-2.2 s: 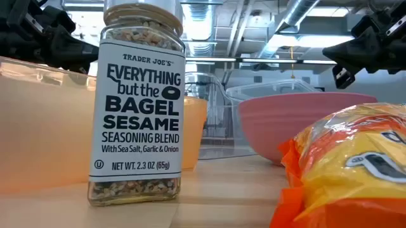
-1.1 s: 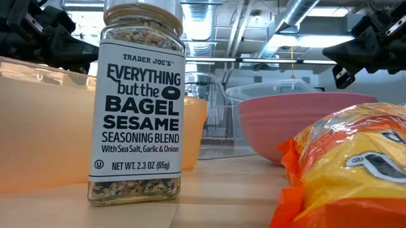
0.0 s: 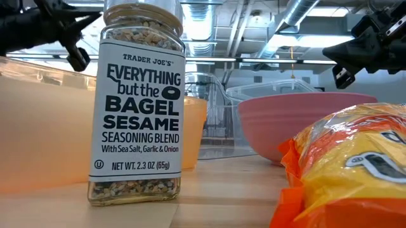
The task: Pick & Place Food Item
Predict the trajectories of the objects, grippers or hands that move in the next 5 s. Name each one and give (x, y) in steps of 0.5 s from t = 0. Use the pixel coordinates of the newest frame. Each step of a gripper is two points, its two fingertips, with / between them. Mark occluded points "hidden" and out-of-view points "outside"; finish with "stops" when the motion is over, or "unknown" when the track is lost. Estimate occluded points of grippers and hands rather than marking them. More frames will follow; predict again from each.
robot's left gripper: (106, 14)/(106, 12) (113, 21)/(113, 18) (110, 12)/outside (119, 22)/(117, 3) outside outside outside outside outside outside (162, 31)/(159, 29)
robot's right gripper: (323, 52)/(322, 53) (323, 53)/(322, 53) (327, 7)/(326, 8) outside outside outside outside outside stops

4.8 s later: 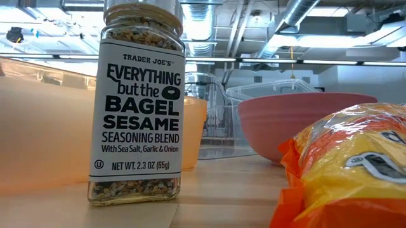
red and yellow snack packet: hidden hidden hidden hidden hidden hidden hidden (192, 27) (209, 29) (229, 20) (236, 10)
robot's left gripper: outside (146, 58)/(135, 53) (143, 104)/(129, 106) (137, 120)/(129, 123) (132, 129)/(125, 132) (134, 128)/(134, 128) (143, 95)/(143, 95) (176, 40)/(176, 40) (207, 20)/(207, 20) (227, 7)/(227, 7) (232, 2)/(232, 2)

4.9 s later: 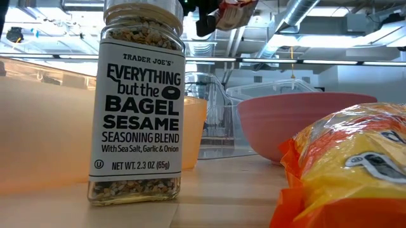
red and yellow snack packet: (236, 11) (235, 3) (234, 0) (235, 0) (235, 0) (235, 0) (237, 0) (237, 0) (256, 2) (279, 23) (288, 62)
robot's left gripper: (231, 4)/(231, 4) outside outside outside outside outside outside outside outside outside outside
robot's right gripper: outside outside outside outside outside outside outside/(252, 1) outside outside (287, 8)/(287, 8) (282, 54)/(282, 54)

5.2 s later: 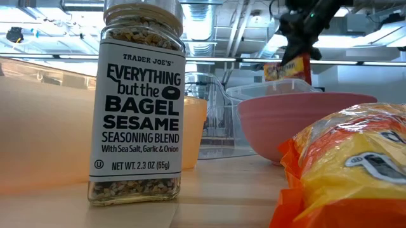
robot's right gripper: (282, 68)/(282, 68) (279, 91)/(279, 91) (283, 101)/(283, 101) (287, 108)/(287, 108) (284, 107)/(285, 108) (291, 107)/(292, 107) (291, 79)/(292, 79) (298, 9)/(298, 13) outside/(305, 3) (321, 12)/(321, 17) outside/(353, 3)

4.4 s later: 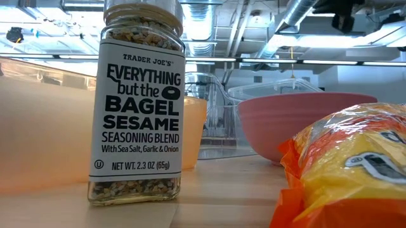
robot's right gripper: (314, 10)/(314, 14) outside/(346, 4) outside (355, 49)/(354, 60) (355, 94)/(355, 106) (339, 118)/(340, 126) (333, 133)/(333, 137) (330, 135)/(331, 138) (336, 67)/(336, 80) outside outside

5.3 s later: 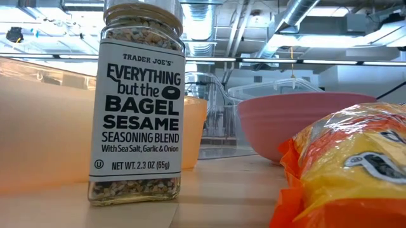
small dark spice jar: hidden hidden (81, 67) (88, 89) (96, 111) hidden hidden hidden hidden hidden hidden
robot's right gripper: outside outside (74, 31)/(104, 55) (98, 80)/(127, 94) (98, 86)/(126, 99) (101, 91)/(129, 104) (88, 85)/(142, 109) (70, 25)/(123, 65) outside outside outside

